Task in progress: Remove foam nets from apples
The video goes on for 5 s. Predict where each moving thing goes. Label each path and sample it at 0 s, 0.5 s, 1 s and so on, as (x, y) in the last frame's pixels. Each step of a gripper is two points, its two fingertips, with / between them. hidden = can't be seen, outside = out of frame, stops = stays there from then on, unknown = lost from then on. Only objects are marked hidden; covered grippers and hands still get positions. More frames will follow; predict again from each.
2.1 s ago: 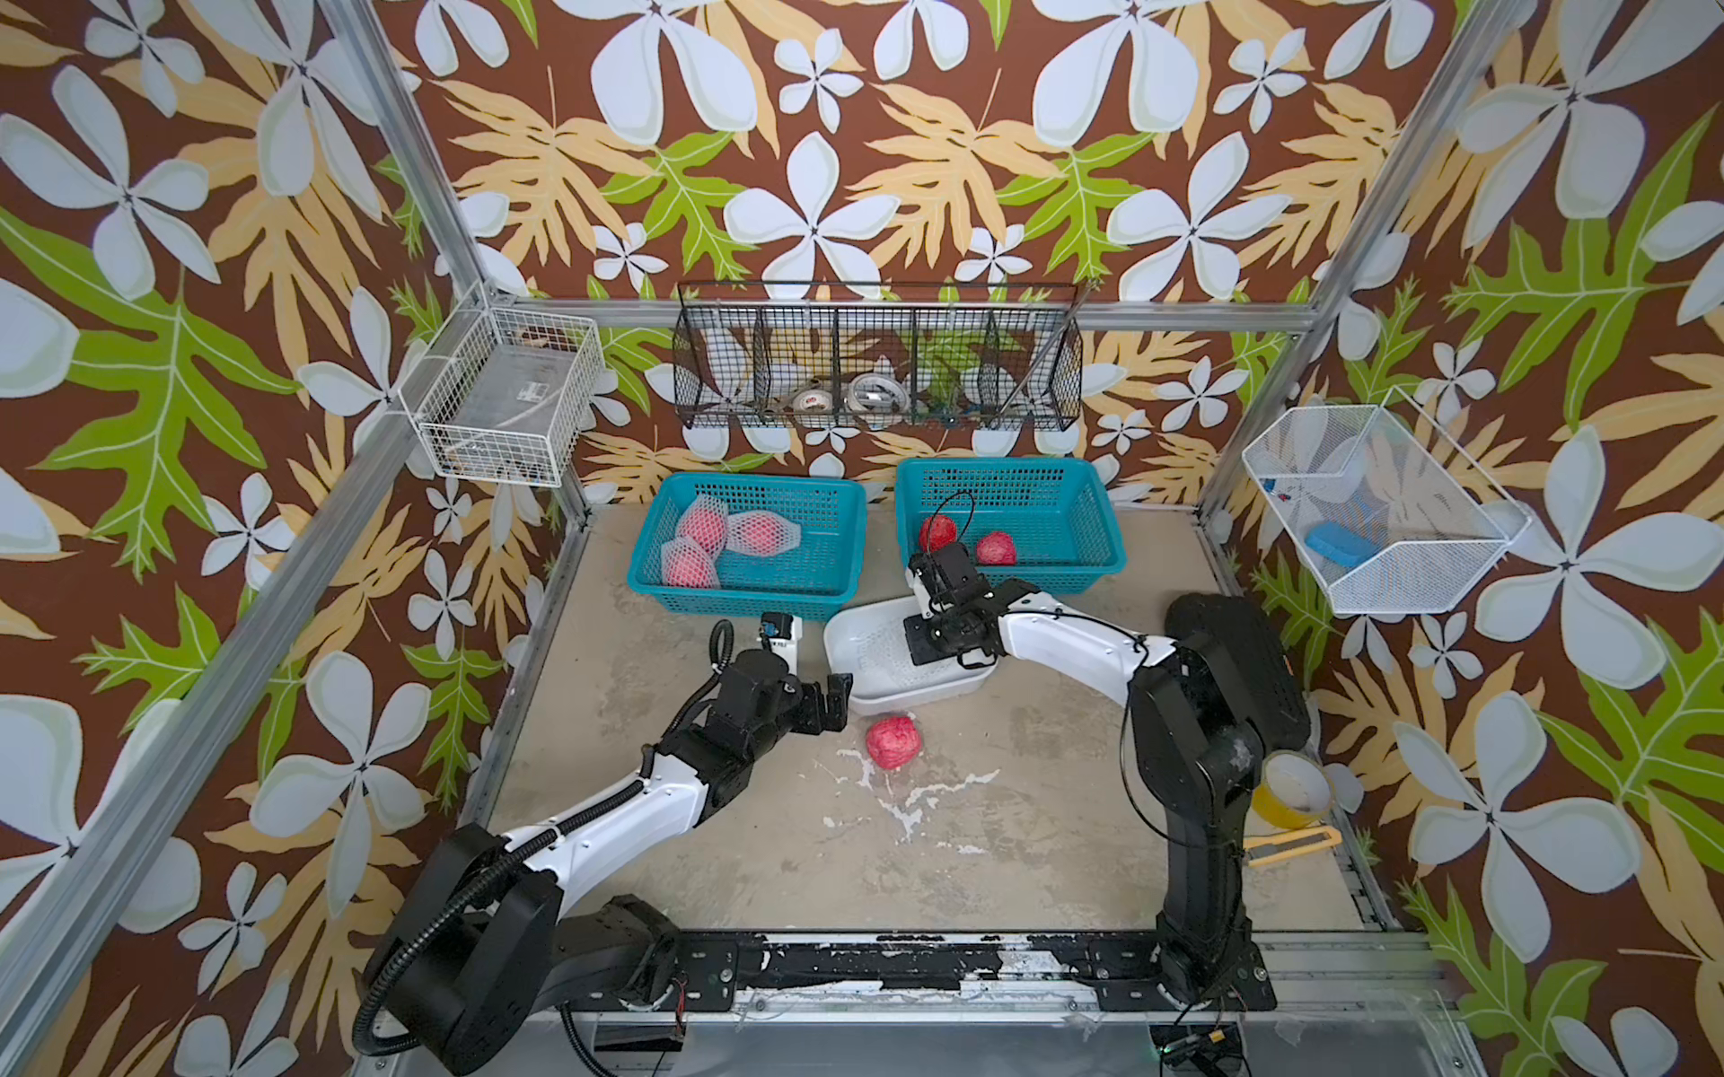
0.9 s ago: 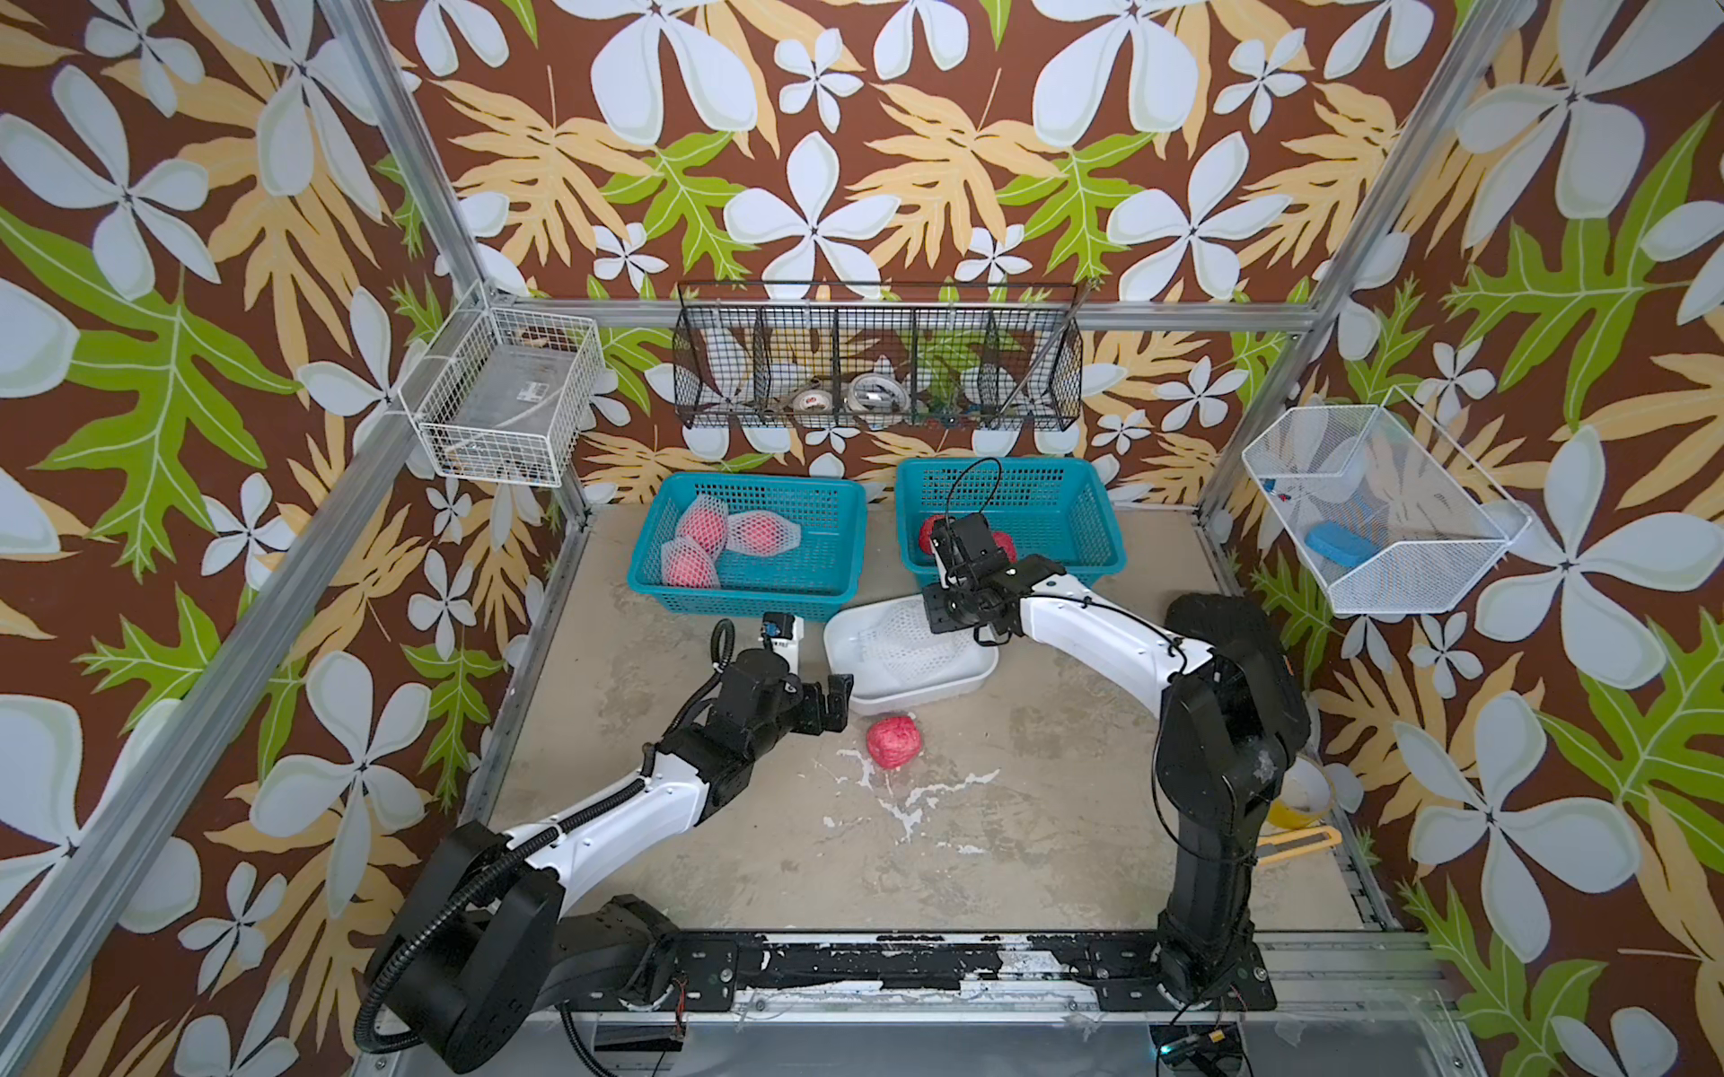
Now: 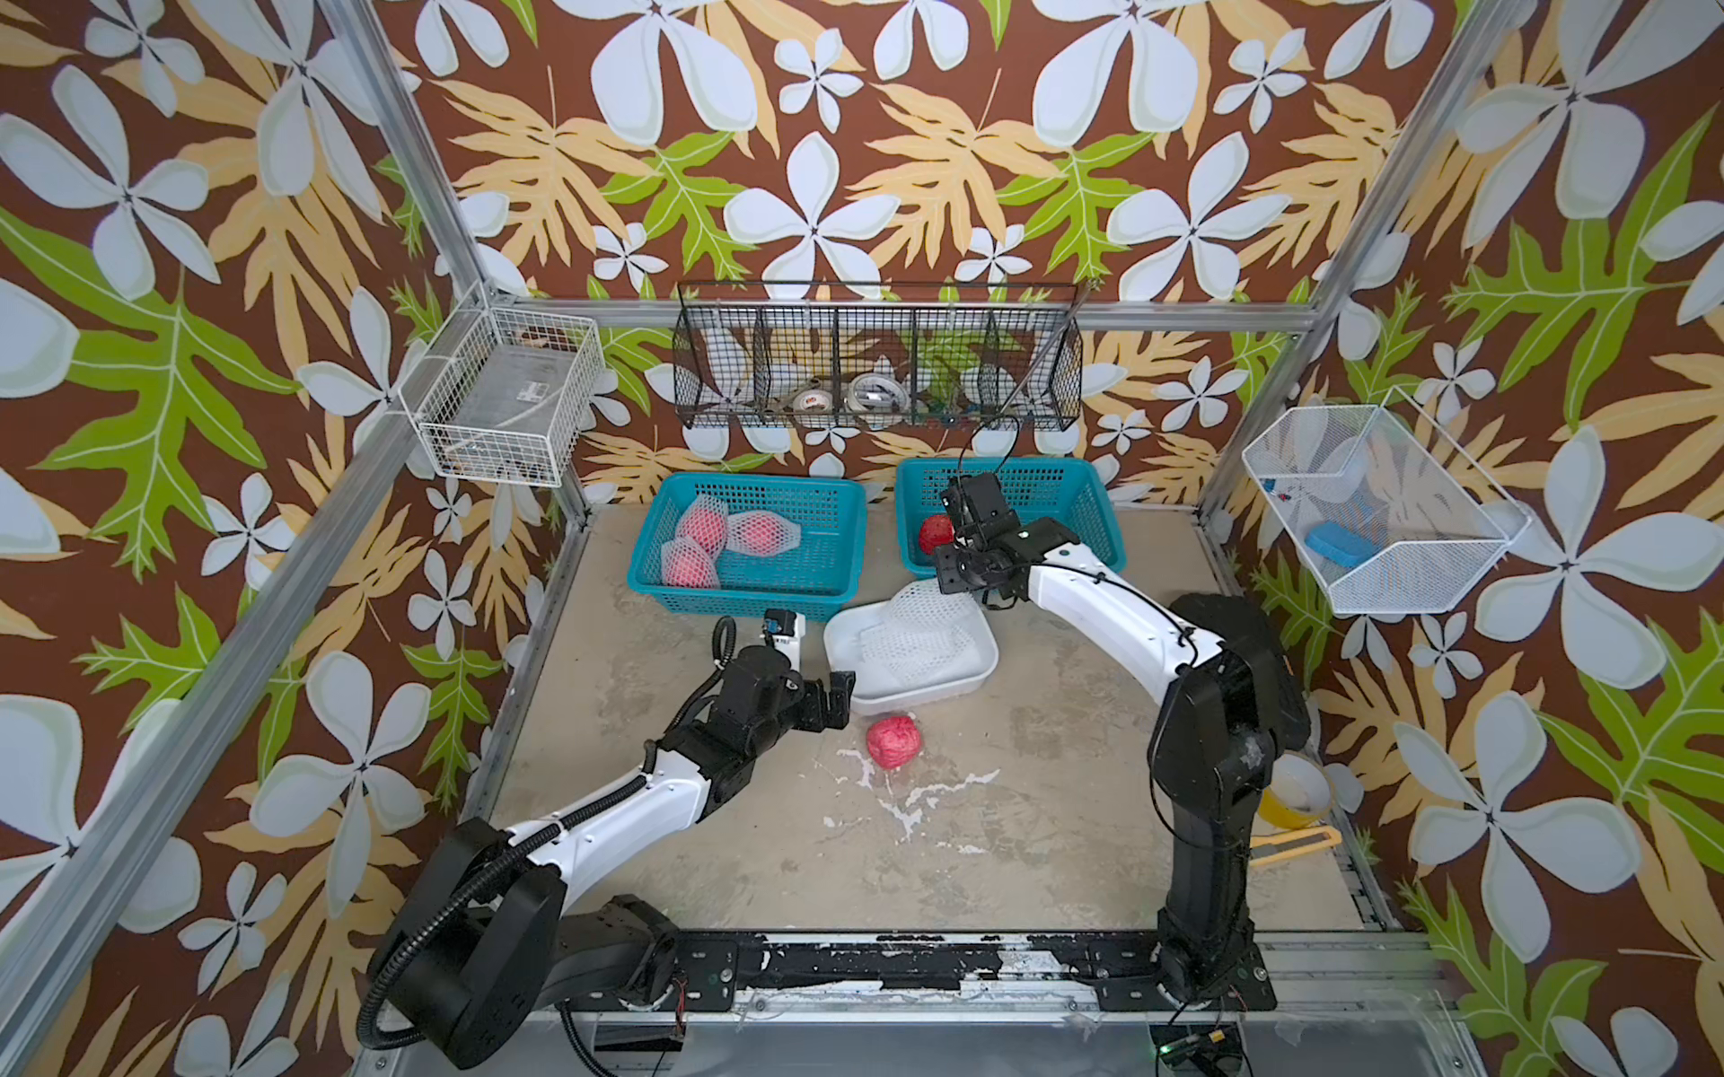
red apple: (892, 740) (892, 740) (888, 740) (884, 738) (894, 627) hidden hidden (1048, 547) stops
robot's left gripper: (790, 670)/(852, 677) (785, 669)/(848, 676) (769, 686)/(832, 693) (812, 734)/(864, 749) (797, 653)/(860, 678) (848, 592)/(907, 616) (792, 559)/(854, 567) (744, 524)/(805, 528) (737, 510)/(798, 517) (742, 509)/(797, 528) (750, 508)/(788, 551)
robot's right gripper: (942, 569)/(979, 562) (902, 676)/(946, 653) (880, 778)/(930, 737) (871, 761)/(898, 742) (886, 641)/(910, 629) (1008, 503)/(1037, 505) (1038, 532)/(1066, 535) (1028, 547)/(1064, 550) (1034, 497)/(1084, 503) stops

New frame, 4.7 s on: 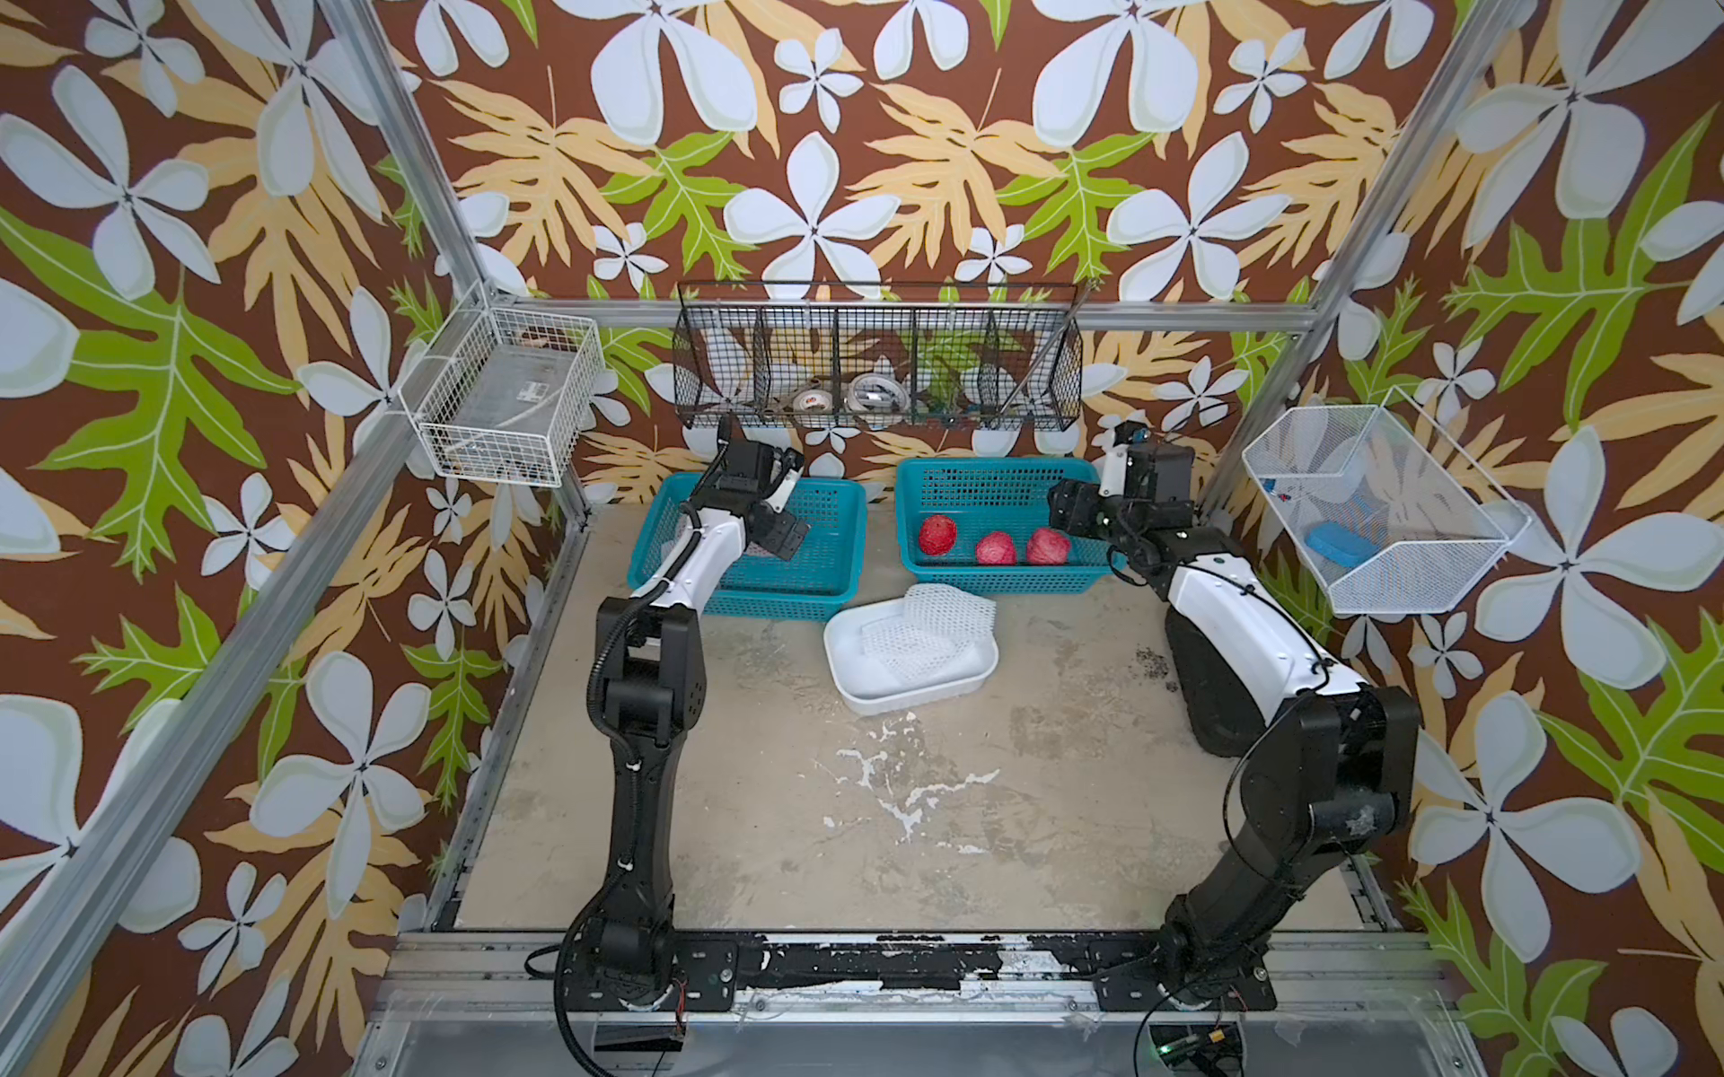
red apple: hidden hidden hidden hidden hidden hidden hidden hidden (864, 618) (885, 738) (909, 782)
white foam net: hidden (762, 533) (762, 533) (762, 533) (762, 533) (762, 533) (796, 544) (839, 557) (874, 616) (899, 735) (921, 782)
robot's left gripper: (748, 505)/(796, 535) (753, 498)/(786, 546) (758, 502)/(784, 550) (754, 505)/(780, 553) (759, 515)/(779, 553) (756, 516)/(776, 551) (759, 512)/(782, 548) (799, 520)/(827, 558) (856, 598)/(895, 632) (892, 730)/(922, 767) (918, 766)/(940, 807)
robot's right gripper: (1049, 493)/(1098, 501) (1040, 491)/(1087, 499) (1037, 492)/(1083, 501) (1032, 493)/(1078, 503) (1030, 494)/(1074, 505) (1029, 494)/(1073, 506) (1029, 491)/(1072, 503) (1036, 496)/(1077, 510) (993, 553)/(1031, 559) (959, 678)/(993, 663) (952, 746)/(988, 729)

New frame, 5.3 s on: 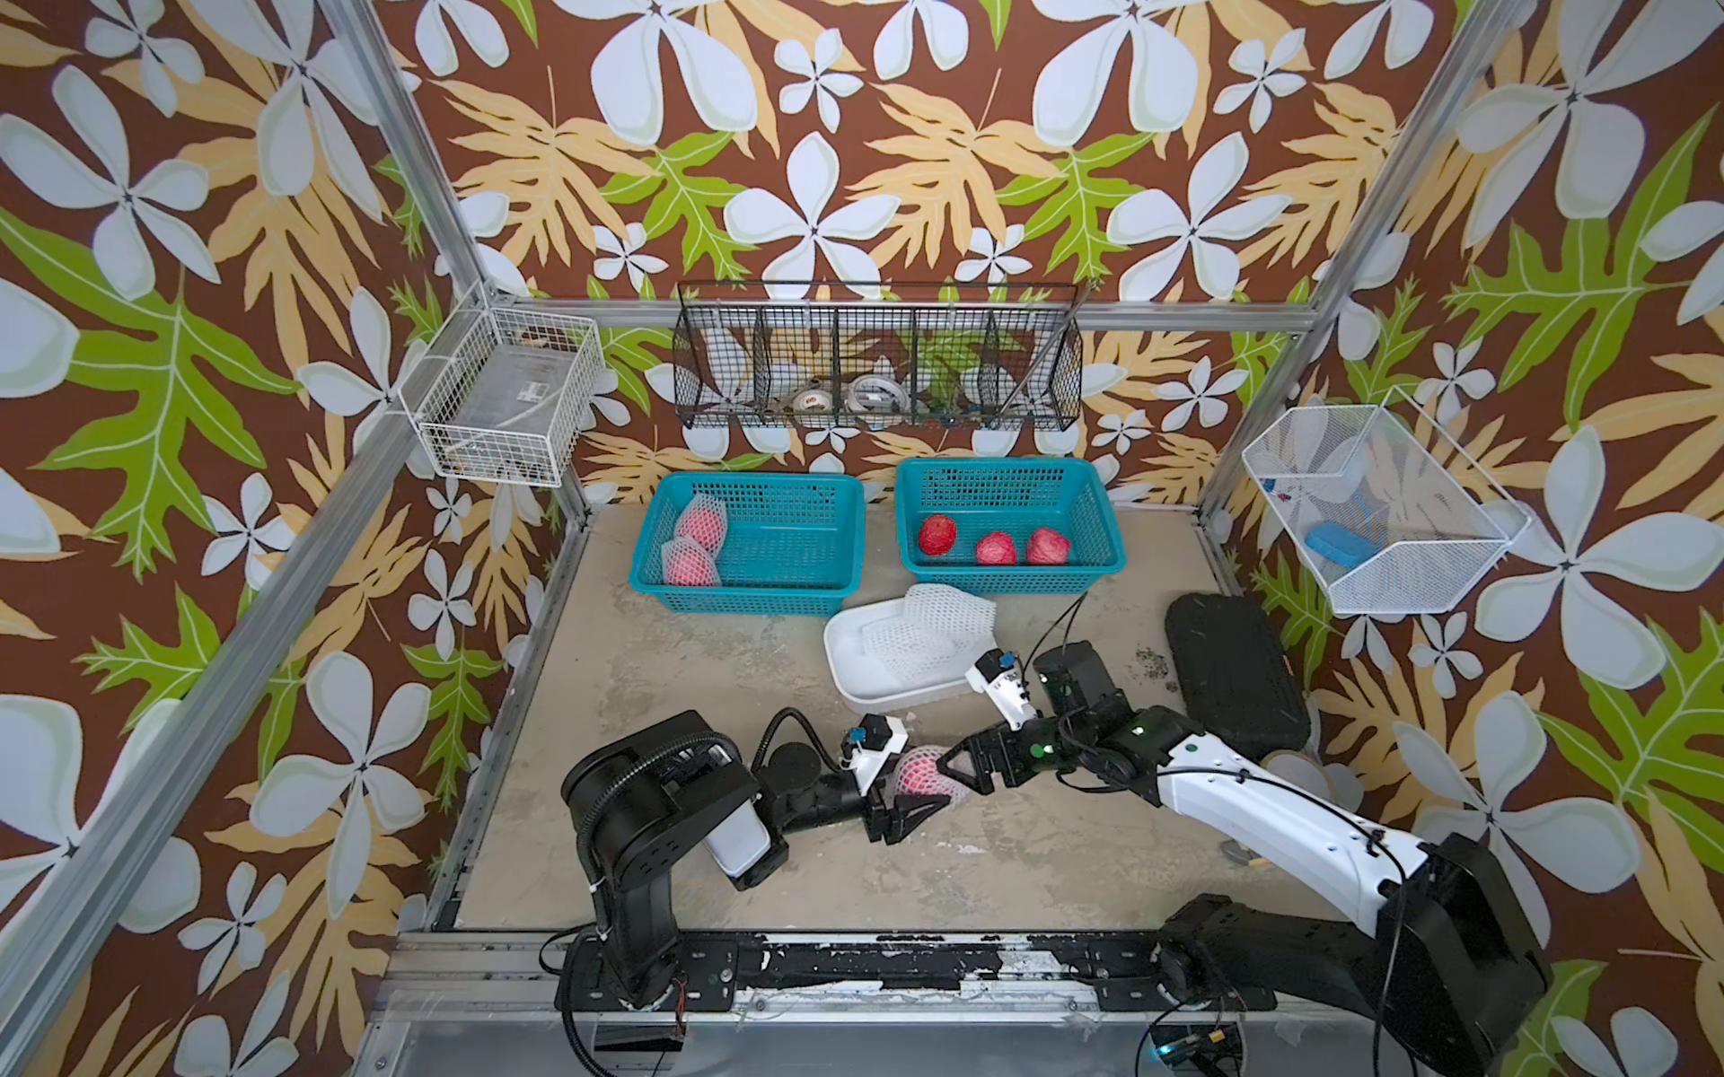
red apple: (916, 775) (910, 778) (906, 778) (901, 778) (894, 776) (900, 784) (890, 773) (865, 764) (876, 764) stops
white foam net: (924, 775) (916, 778) (911, 777) (906, 775) (899, 773) (901, 777) (894, 765) (883, 743) (885, 624) (886, 610) (889, 628)
robot's left gripper: (927, 755)/(947, 799) (923, 757)/(945, 797) (912, 753)/(942, 804) (888, 749)/(924, 797) (873, 746)/(912, 793) (864, 717)/(904, 771) (815, 709)/(868, 752) (789, 728)/(846, 761) (780, 714)/(841, 743) (779, 699)/(843, 722) (778, 705)/(842, 729)
robot's right gripper: (938, 767)/(978, 748) (925, 768)/(962, 749) (925, 767)/(954, 754) (909, 776)/(946, 754) (907, 779)/(943, 755) (908, 768)/(926, 755) (906, 752)/(908, 751) (891, 717)/(893, 716) (889, 622)/(891, 620) (885, 594)/(888, 593) (880, 636)/(882, 635)

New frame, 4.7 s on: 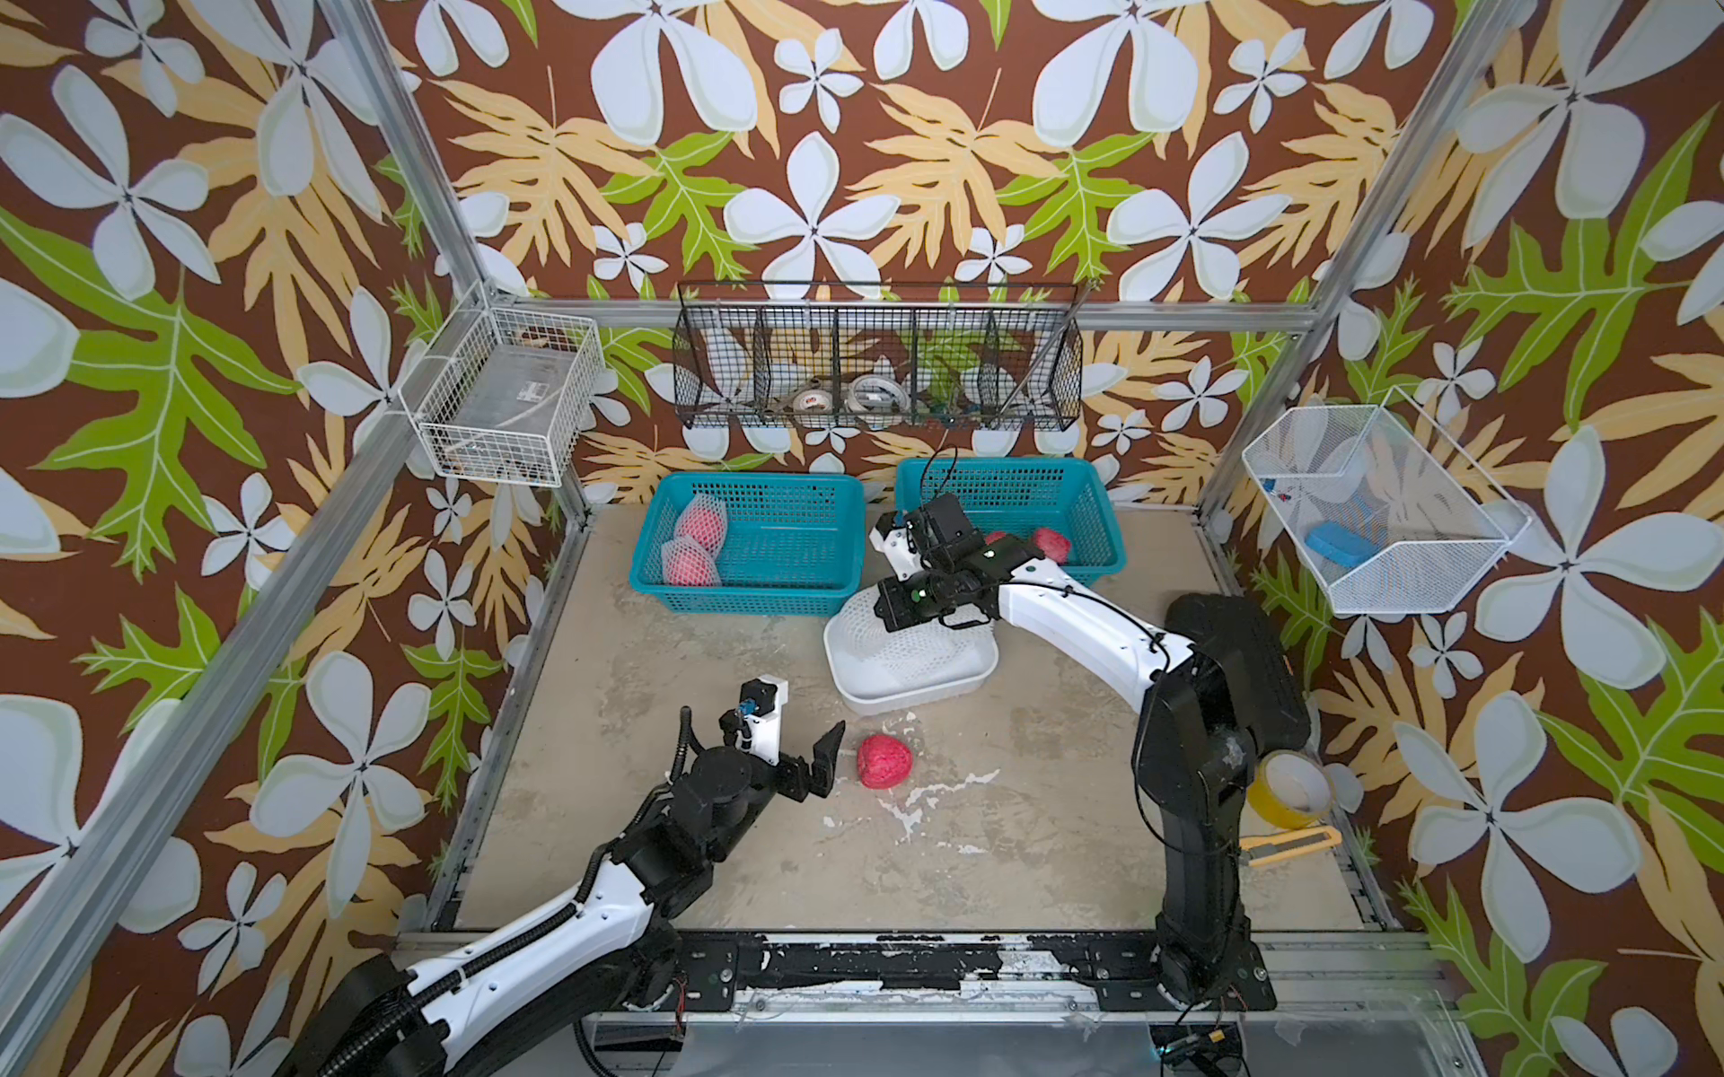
robot's left gripper: (777, 701)/(841, 724) (779, 708)/(842, 732) (781, 708)/(845, 732) (781, 708)/(844, 731) (778, 709)/(842, 732) (778, 710)/(841, 733) (778, 711)/(841, 733) (778, 711)/(841, 734) (779, 711)/(842, 734) (800, 643)/(845, 656) (835, 631)/(875, 644)
robot's right gripper: (875, 613)/(877, 613) (882, 634)/(894, 631) (880, 588)/(906, 580) (874, 601)/(878, 599) (868, 604)/(871, 603) (889, 596)/(891, 596) (878, 613)/(883, 611) (881, 580)/(906, 570) (869, 619)/(904, 605) (868, 636)/(902, 623) (869, 616)/(907, 604)

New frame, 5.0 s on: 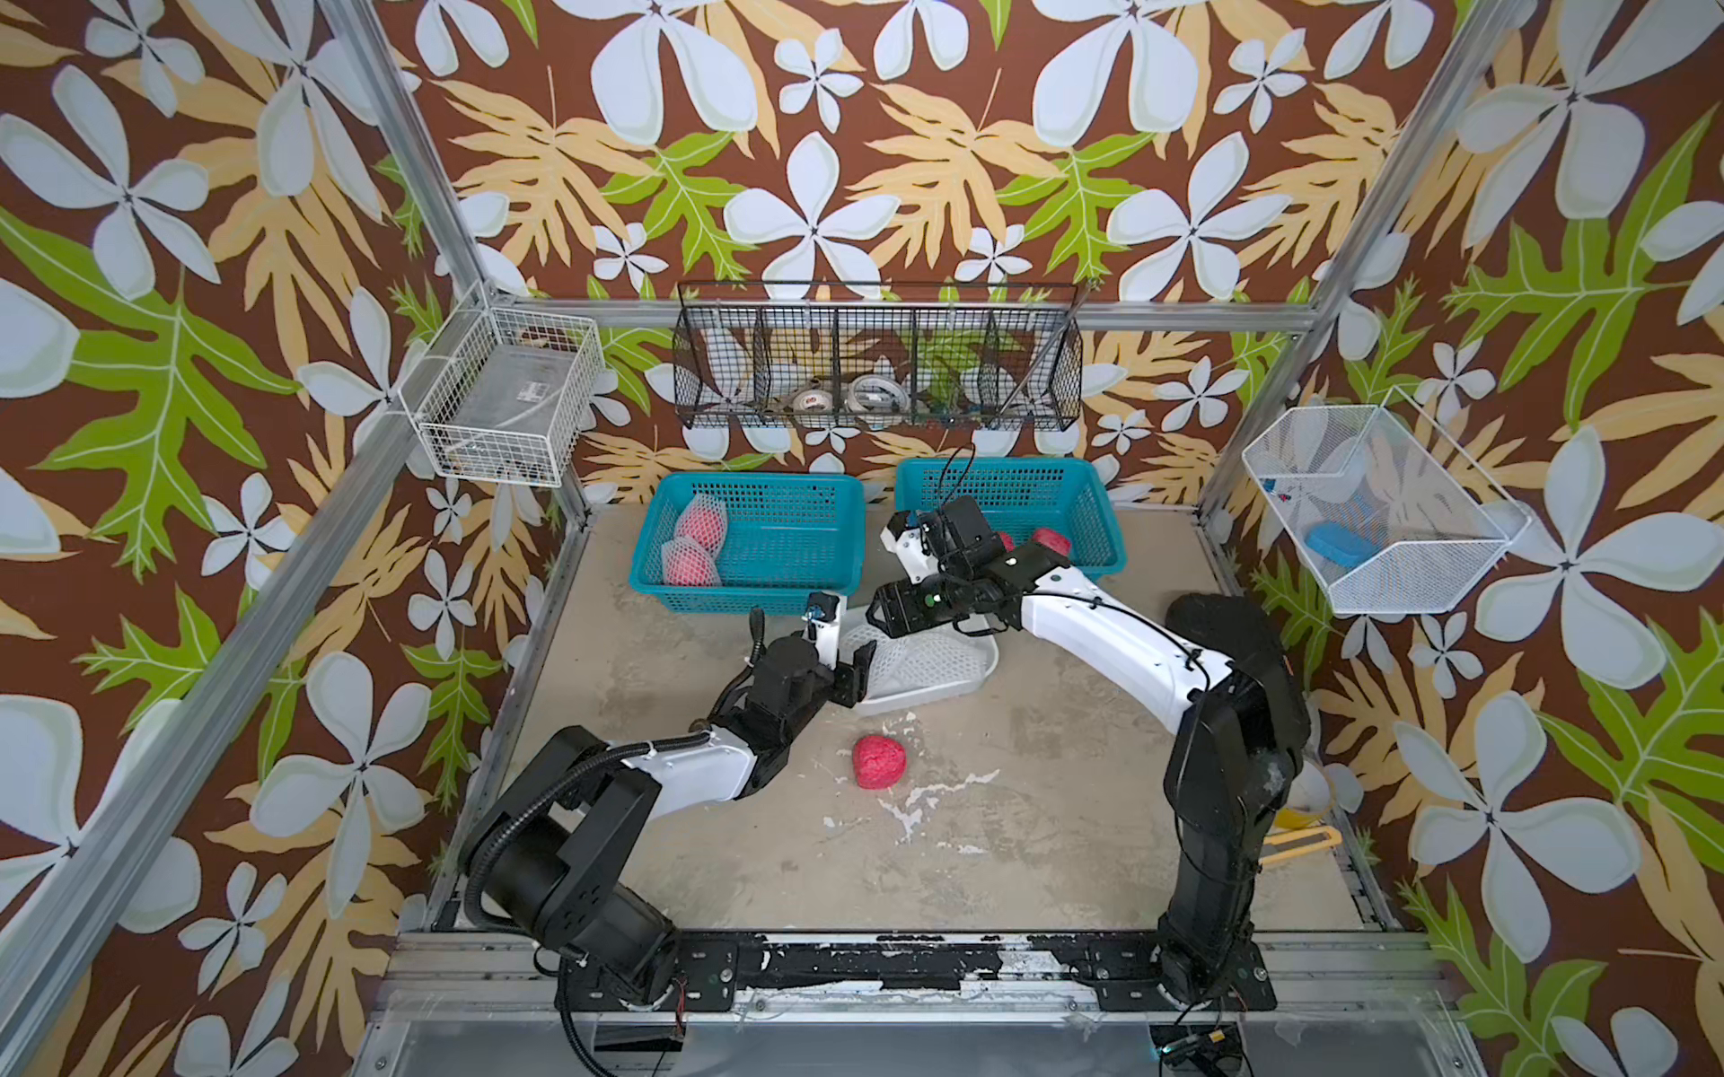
red apple: (878, 759) (878, 759) (878, 759) (878, 759) (877, 726) (886, 688) (938, 627) (990, 567) (1018, 528) (1024, 509) (1024, 509)
robot's left gripper: (833, 630)/(874, 644) (844, 620)/(887, 636) (861, 625)/(900, 642) (868, 621)/(907, 639) (863, 572)/(918, 597) (787, 562)/(858, 573) (767, 621)/(837, 631) (753, 562)/(820, 561) (695, 528)/(758, 523) (676, 539)/(736, 536) (665, 560)/(725, 559)
robot's right gripper: (868, 619)/(905, 608) (901, 680)/(936, 662) (877, 790)/(916, 750) (861, 781)/(904, 738) (861, 781)/(890, 750) (865, 659)/(899, 634) (965, 508)/(1006, 507) (996, 518)/(1034, 518) (990, 499)/(1041, 501) (997, 485)/(1052, 487) (1002, 494)/(1056, 498)

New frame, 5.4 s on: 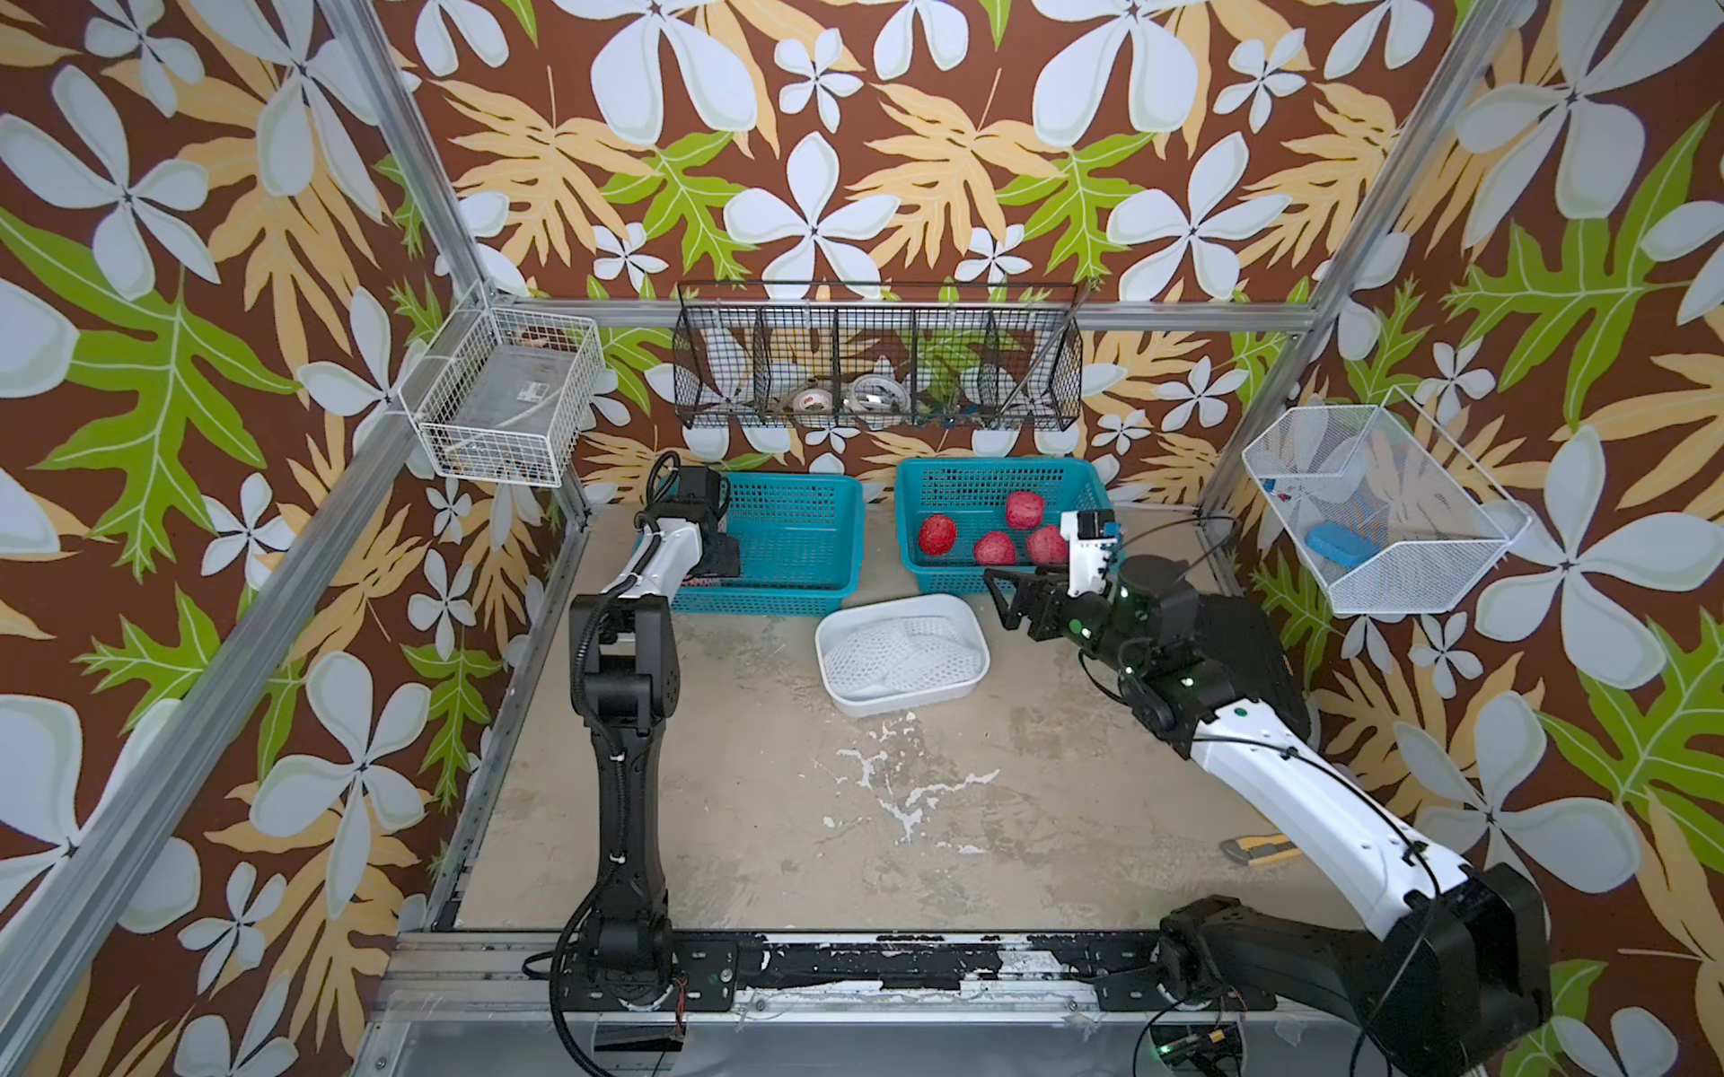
apple in foam net: hidden hidden hidden hidden hidden (774, 583) (872, 687) (906, 767) stops
robot's left gripper: (665, 567)/(722, 565) (670, 573)/(718, 572) (673, 569)/(715, 568) (671, 559)/(715, 558) (673, 546)/(719, 546) (759, 555)/(807, 561) (879, 702)/(918, 721) (893, 761)/(930, 785) (886, 749)/(936, 785) (885, 698)/(941, 737) (788, 689)/(848, 695)
robot's right gripper: (985, 574)/(1035, 570) (977, 594)/(1026, 587) (970, 593)/(1017, 587) (969, 593)/(1015, 588) (968, 593)/(1015, 588) (971, 590)/(1017, 586) (985, 620)/(1034, 618) (987, 661)/(1036, 658) (984, 665)/(1032, 663) (978, 663)/(1026, 660) (901, 783)/(942, 742)

